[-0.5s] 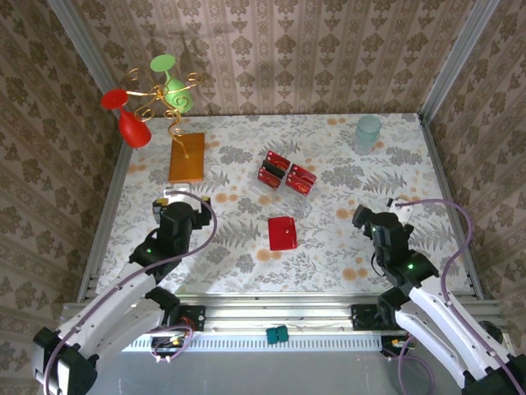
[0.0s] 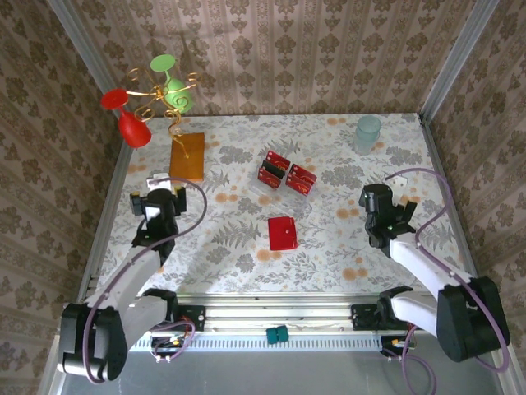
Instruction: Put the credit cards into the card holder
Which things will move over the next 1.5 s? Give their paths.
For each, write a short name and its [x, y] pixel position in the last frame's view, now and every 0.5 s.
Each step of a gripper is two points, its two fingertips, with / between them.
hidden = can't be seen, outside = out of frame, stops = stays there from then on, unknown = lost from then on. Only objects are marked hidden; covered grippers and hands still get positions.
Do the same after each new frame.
robot's left gripper: [141, 192]/[173, 188] [161, 192]/[190, 193] [156, 189]/[184, 189] [157, 189]/[185, 188]
robot's right gripper: [375, 189]/[406, 200] [363, 185]/[392, 191] [355, 183]/[383, 185] [352, 183]/[380, 185]

